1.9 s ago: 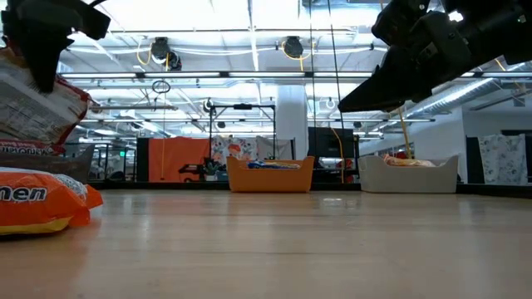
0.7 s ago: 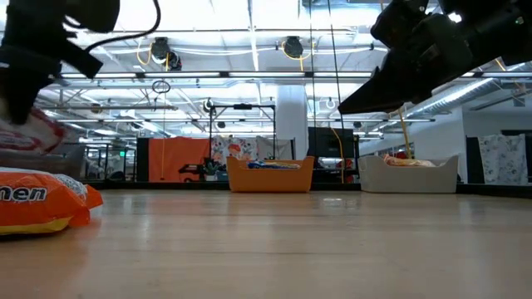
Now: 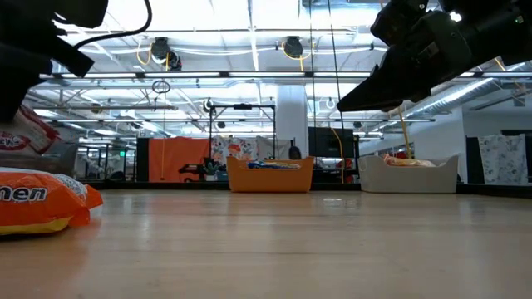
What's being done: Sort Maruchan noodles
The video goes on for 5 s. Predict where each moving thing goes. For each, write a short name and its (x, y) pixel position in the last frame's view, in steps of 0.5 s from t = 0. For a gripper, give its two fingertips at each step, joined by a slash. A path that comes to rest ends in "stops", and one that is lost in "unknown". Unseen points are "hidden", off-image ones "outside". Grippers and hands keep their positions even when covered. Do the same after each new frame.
red Maruchan noodle packet: (11, 129) (14, 127) (14, 127) (12, 126) (15, 127) (17, 127) (47, 133) stops
orange Maruchan noodle packet: (32, 201) (32, 201) (32, 201) (32, 201) (32, 201) (32, 201) (32, 201) (33, 201) (46, 202) (50, 199) (130, 155)
dark translucent plastic bin: (20, 174) (20, 174) (20, 174) (21, 174) (22, 174) (24, 174) (47, 176) stops
robot's left gripper: outside/(1, 120) (15, 90)/(24, 89) outside/(7, 96) outside outside outside outside outside outside outside (122, 79)/(122, 79)
robot's right gripper: (342, 104)/(340, 107) (342, 104)/(340, 107) (343, 103)/(341, 106) (339, 94)/(337, 98) (339, 93)/(337, 97) (336, 87)/(334, 91) (338, 83)/(336, 88) (346, 60)/(342, 67) (348, 59)/(344, 66) (347, 58)/(344, 65) (330, 32)/(328, 39)

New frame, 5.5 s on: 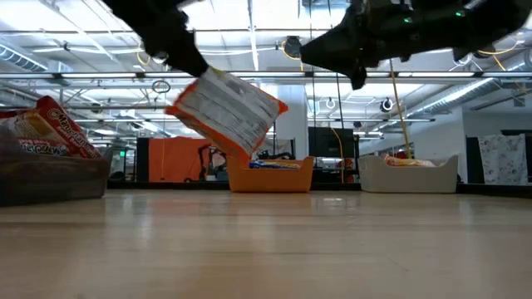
orange Maruchan noodle packet: (227, 113) (245, 110) (245, 130) (247, 137) (241, 141) (254, 141) (288, 126) (321, 111) (354, 98) (380, 107) (395, 119)
robot's left gripper: (213, 79)/(213, 79) (233, 81)/(233, 81) (235, 95)/(235, 95) (237, 100)/(237, 100) (233, 104)/(233, 104) (227, 99)/(232, 99) (193, 67)/(200, 59) (182, 58)/(185, 46) stops
robot's right gripper: (303, 54)/(304, 60) (294, 71)/(298, 80) (268, 67)/(270, 87) (252, 116)/(252, 134) (242, 132)/(243, 141) (255, 135)/(255, 141) (293, 130)/(293, 131) (338, 103)/(337, 97) (357, 102)/(356, 94) (386, 106)/(386, 98) (401, 120)/(398, 111)

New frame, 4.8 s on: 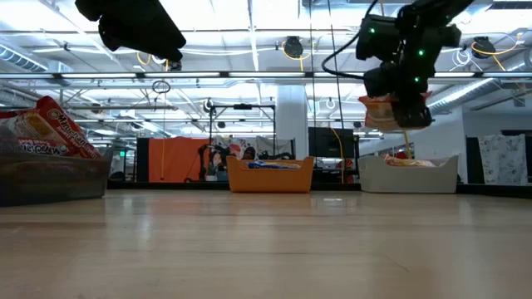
orange Maruchan noodle packet: (393, 112) (396, 129) (402, 140) (409, 147) (411, 148) (412, 147) (413, 147) (416, 154) stops
robot's left gripper: (182, 59)/(184, 46) (183, 58)/(185, 46) (183, 58)/(185, 47) (185, 55)/(188, 43) (189, 51)/(191, 37) (198, 35)/(199, 15) (199, 32)/(199, 11) (202, 37)/(203, 15) (202, 36)/(203, 16) (202, 36)/(202, 16) (209, 12)/outside
robot's right gripper: (398, 113)/(396, 104) (403, 129)/(399, 120) (406, 141)/(403, 130) (410, 156)/(407, 141) (414, 154)/(412, 138) (414, 153)/(415, 136) (418, 143)/(415, 129) (428, 153)/(424, 144) (408, 135)/(406, 132) (381, 99)/(382, 102) (373, 48)/(372, 49)

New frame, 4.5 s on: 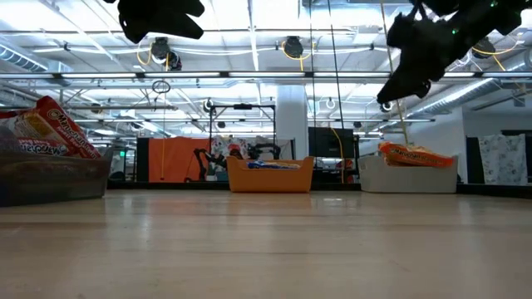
robot's left gripper: (202, 36)/(202, 16) (209, 9)/outside outside outside outside (134, 1)/outside (104, 21)/(96, 15) (112, 22)/(105, 17) (143, 42)/(138, 39) (150, 67)/(146, 64) (144, 71)/(140, 68)
robot's right gripper: (381, 97)/(381, 100) (373, 44)/(373, 45) (391, 39)/(391, 39) (401, 71)/(401, 71) (404, 78)/(404, 78) (412, 78)/(412, 78) (419, 88)/(419, 88) (418, 82)/(418, 82) (417, 80)/(417, 80) (410, 91)/(410, 91) (415, 94)/(415, 94)

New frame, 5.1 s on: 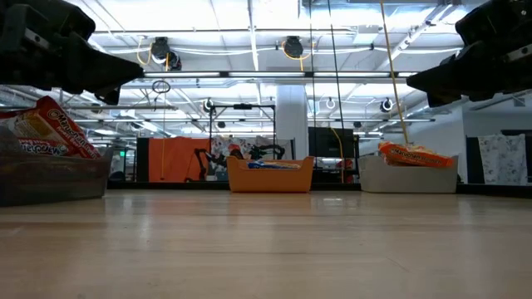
robot's left gripper: (143, 71)/(140, 68) (132, 61)/(128, 58) (129, 69)/(125, 66) (130, 69)/(126, 66) (133, 67)/(129, 64) (134, 66)/(131, 64) (131, 82)/(128, 80) (127, 66)/(124, 64) (131, 75)/(129, 73) stops
robot's right gripper: (415, 93)/(415, 93) (416, 83)/(416, 83) (436, 69)/(436, 69) (436, 60)/(436, 60) (424, 74)/(424, 74) (417, 86)/(417, 86) (416, 86)/(416, 86) stops

